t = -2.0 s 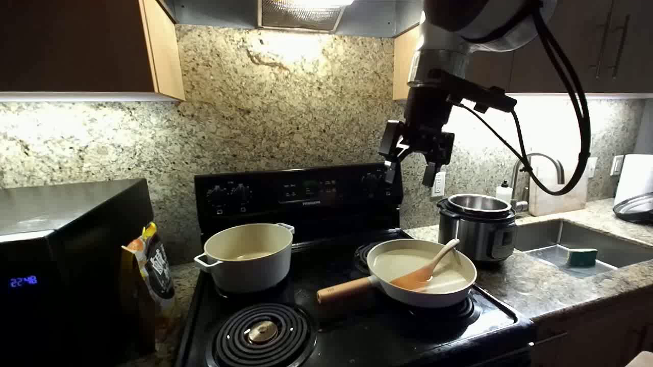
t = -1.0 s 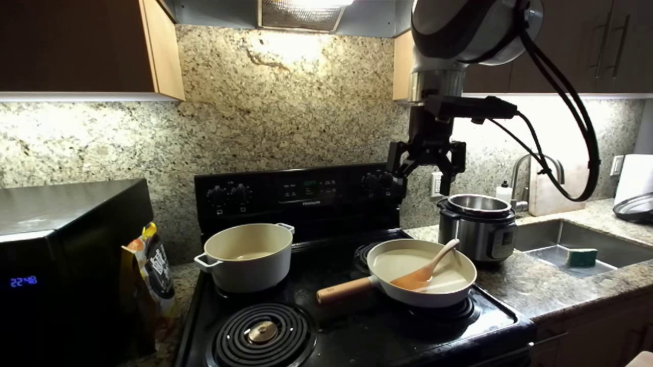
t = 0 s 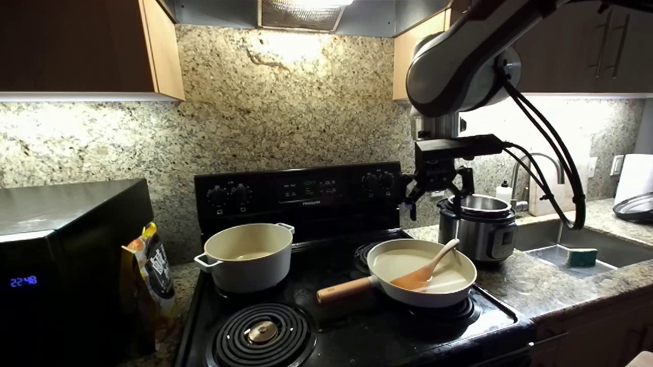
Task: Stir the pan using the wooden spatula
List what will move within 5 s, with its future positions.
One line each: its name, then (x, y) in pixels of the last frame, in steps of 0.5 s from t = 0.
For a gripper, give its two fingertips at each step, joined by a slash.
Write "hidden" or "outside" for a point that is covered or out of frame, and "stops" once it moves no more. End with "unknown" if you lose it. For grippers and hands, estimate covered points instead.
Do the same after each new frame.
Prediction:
gripper: (456, 214)/(416, 219) (467, 221)/(427, 222) (470, 222)/(430, 222) (424, 205)/(403, 208) (423, 205)/(406, 207) (424, 204)/(406, 207) (436, 201)/(400, 205) (452, 211)/(412, 215) (471, 224)/(429, 228) (483, 228)/(442, 232) (486, 221)/(447, 224)

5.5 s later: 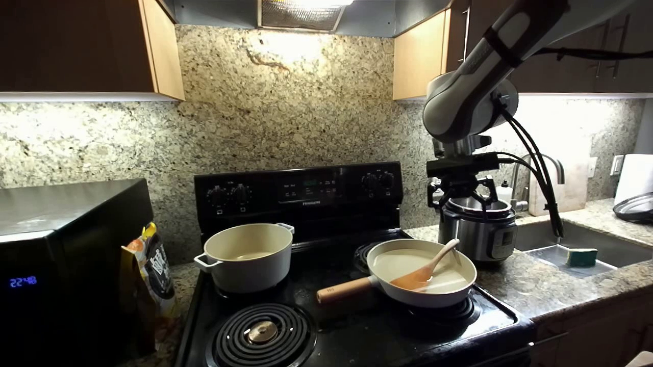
gripper: (484, 219)/(445, 221) (483, 219)/(445, 221) (474, 220)/(437, 222) (467, 225)/(432, 225) (469, 231)/(437, 230) (475, 234)/(444, 233) (478, 237)/(449, 235) (466, 231)/(437, 230) (454, 232)/(426, 227) (462, 241)/(433, 235) (464, 243)/(435, 237)

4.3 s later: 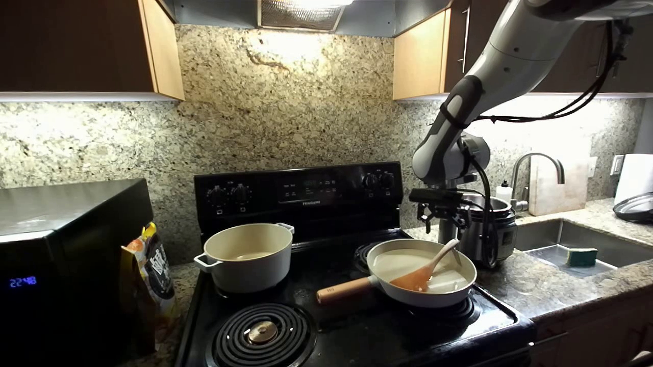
gripper: (458, 239)/(430, 233) (464, 243)/(435, 237) (464, 243)/(436, 237) (469, 244)/(440, 238) (473, 245)/(444, 238) (474, 246)/(445, 239) (473, 246)/(444, 239) (466, 247)/(449, 243) (461, 247)/(453, 245) (469, 243)/(461, 242) (475, 235)/(467, 234)

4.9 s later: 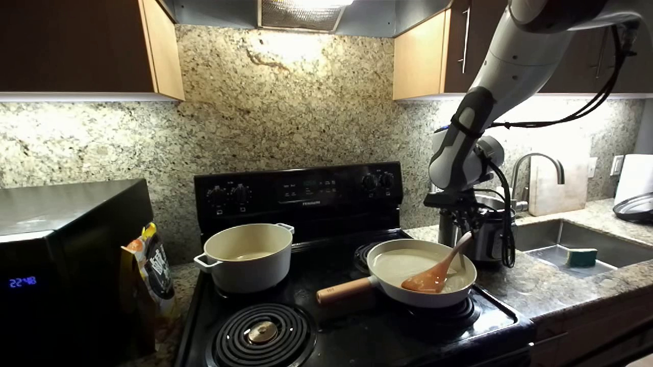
wooden spatula: (437, 268) (434, 261) (431, 254) (420, 252) (413, 254) (418, 259) (437, 264) (450, 261) (452, 252) (453, 243) (433, 240)
gripper: (474, 238)/(466, 236) (474, 224)/(466, 223) (462, 211)/(455, 210) (449, 206)/(442, 206) (435, 207)/(428, 207) (441, 215)/(433, 216) (465, 226)/(457, 226) (488, 225)/(480, 225) (489, 214)/(481, 214) (482, 200)/(475, 200) (458, 193)/(451, 194)

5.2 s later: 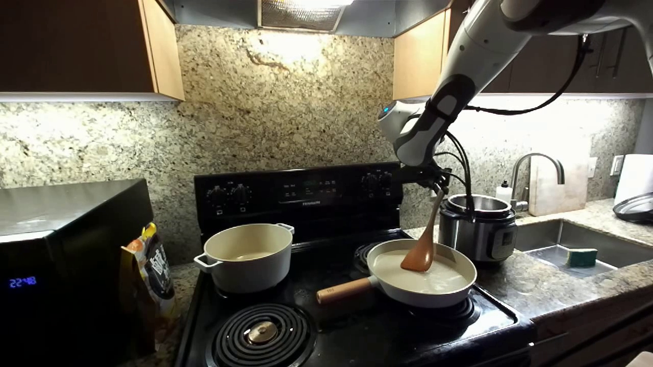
wooden spatula: (424, 240) (419, 241) (428, 255) (444, 262) (455, 260) (451, 249) (436, 242) (420, 240) (415, 247) (429, 257) (450, 258)
gripper: (447, 192)/(440, 192) (434, 193)/(427, 194) (445, 207)/(438, 209) (466, 220)/(458, 220) (484, 221)/(476, 221) (479, 210)/(472, 209) (463, 197)/(456, 197) (442, 194)/(435, 194) (432, 200)/(424, 200) (454, 216)/(446, 216) (479, 218)/(471, 218)

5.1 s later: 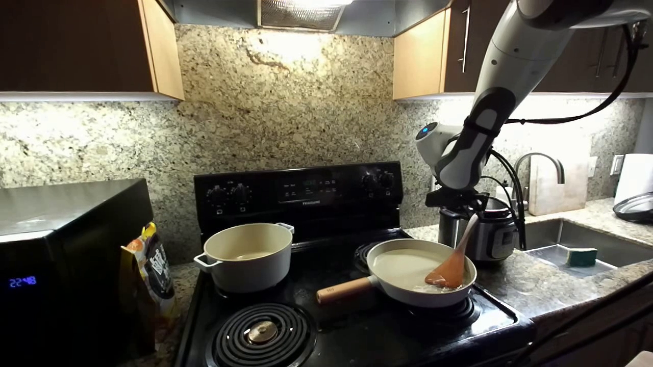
wooden spatula: (453, 258) (451, 251) (441, 240) (425, 239) (414, 243) (428, 255) (455, 262) (450, 252) (446, 242) (438, 234) (422, 234)
gripper: (481, 218)/(473, 218) (479, 210)/(471, 210) (466, 196)/(459, 196) (444, 191)/(437, 191) (431, 194)/(424, 194) (448, 209)/(440, 210) (478, 220)/(470, 220) (489, 216)/(481, 217) (478, 199)/(471, 199) (458, 186)/(451, 186) (437, 184)/(430, 184)

